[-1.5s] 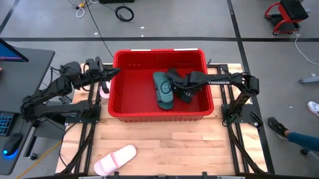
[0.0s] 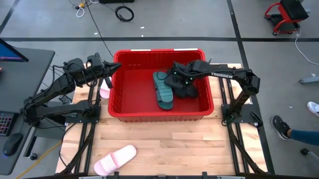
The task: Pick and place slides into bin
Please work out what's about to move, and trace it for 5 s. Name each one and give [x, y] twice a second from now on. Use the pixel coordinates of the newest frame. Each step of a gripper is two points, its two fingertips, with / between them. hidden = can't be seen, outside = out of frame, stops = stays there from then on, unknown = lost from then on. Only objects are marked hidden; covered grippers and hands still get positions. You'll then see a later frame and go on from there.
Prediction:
robot's right gripper: [178, 93]/[183, 83] [170, 87]/[173, 77] [171, 85]/[174, 76] [171, 86]/[174, 77] [171, 87]/[175, 78] [172, 87]/[175, 80] [173, 82]/[178, 75] [175, 72]/[185, 70] [174, 75]/[184, 74] stops

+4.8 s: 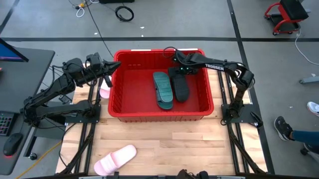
robot's left gripper: [120, 63]/[121, 63] [120, 63]/[121, 63] [120, 65]/[121, 65] [120, 64]/[121, 65] [120, 63]/[121, 64] [120, 64]/[121, 64] [114, 59]/[114, 59] [101, 63]/[104, 63] [97, 65]/[102, 62] [95, 73]/[98, 69] [100, 86]/[100, 84]
robot's right gripper: [172, 75]/[183, 74] [173, 73]/[183, 71] [175, 71]/[181, 69] [177, 74]/[179, 74] [178, 78]/[178, 78] [177, 76]/[177, 76] [178, 72]/[178, 72] [180, 68]/[180, 68] [179, 68]/[179, 68] [177, 71]/[177, 71] [177, 71]/[177, 71]

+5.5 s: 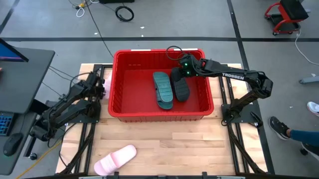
pink slide sandal: [107, 84] [107, 84] [107, 84] [107, 84] [107, 84] [107, 83] [107, 82] [103, 76] [91, 57] [96, 52] [115, 61]
robot's left gripper: [106, 93]/[106, 92] [107, 90]/[107, 89] [107, 94]/[109, 90] [109, 91]/[109, 88] [109, 88]/[110, 85] [111, 81]/[112, 79] [107, 81]/[108, 79] [106, 75]/[106, 74] [87, 58]/[87, 58] [88, 53]/[88, 52] [122, 59]/[122, 59]
robot's right gripper: [177, 72]/[177, 72] [176, 73]/[176, 73] [176, 73]/[176, 73] [177, 71]/[177, 71] [177, 72]/[177, 72] [176, 73]/[177, 73] [176, 73]/[177, 73] [175, 74]/[176, 74] [174, 76]/[175, 76] [176, 73]/[177, 73] [185, 68]/[186, 68]

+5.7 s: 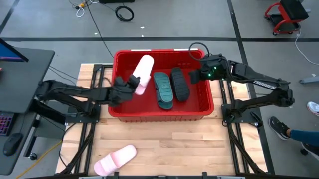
pink slide sandal: [142, 75] [143, 81] [143, 86] [142, 86] [143, 88] stops
robot's left gripper: [139, 77]/[140, 77] [145, 81]/[145, 81] [143, 85]/[144, 84] [142, 87]/[143, 86] [141, 94]/[145, 90] [135, 90]/[139, 86] [144, 75]/[149, 77] [138, 96]/[139, 98] [111, 120]/[111, 120] [97, 138]/[97, 138] [97, 156]/[96, 160]
robot's right gripper: [187, 73]/[188, 73] [192, 78]/[192, 78] [194, 78]/[194, 78] [194, 77]/[194, 76] [194, 77]/[194, 76] [194, 77]/[195, 77] [193, 76]/[193, 75] [185, 74]/[185, 74] [178, 85]/[178, 85] [166, 98]/[166, 98] [164, 128]/[164, 128]

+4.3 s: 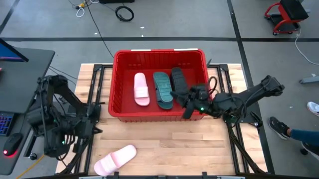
pink slide sandal: [115, 160] [115, 160] [115, 160] [115, 160] [115, 160] [115, 160] [115, 152] [120, 131] [125, 105] [125, 74] [130, 69]
robot's left gripper: [102, 131]/[102, 132] [95, 151]/[95, 152] [99, 158]/[97, 166] [111, 158]/[107, 167] [115, 158]/[111, 165] [113, 162]/[110, 167] [111, 161]/[110, 161] [114, 158]/[114, 158] [130, 118]/[130, 118] [134, 79]/[134, 79] [132, 67]/[132, 67]
robot's right gripper: [171, 92]/[171, 92] [162, 115]/[162, 115] [169, 139]/[169, 139] [170, 140]/[170, 140] [171, 141]/[171, 141] [171, 143]/[171, 142] [171, 142]/[172, 142] [166, 134]/[166, 131] [162, 134]/[164, 124] [155, 102]/[158, 102] [150, 71]/[151, 77]

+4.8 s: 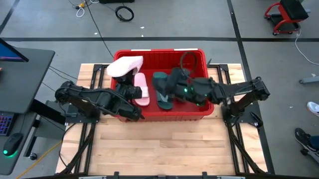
pink slide sandal: [125, 66] [138, 73] [148, 80] [151, 86] [152, 87] [153, 87] [153, 87] [153, 87] [152, 77] [152, 68] [139, 80]
robot's left gripper: [132, 69]/[132, 69] [138, 67]/[138, 68] [152, 84]/[152, 85] [152, 85]/[152, 85] [152, 89]/[152, 89] [151, 89]/[151, 89] [151, 89]/[151, 89] [152, 88]/[151, 90] [146, 87]/[147, 92] [126, 79]/[130, 85] [103, 65]/[108, 70]
robot's right gripper: [151, 79]/[152, 84] [147, 68]/[147, 76] [146, 75]/[146, 84] [147, 89]/[148, 97] [151, 90]/[152, 97] [153, 92]/[155, 98] [153, 92]/[154, 96] [154, 92]/[154, 94] [152, 85]/[153, 87] [149, 77]/[150, 78] [137, 94]/[138, 94]

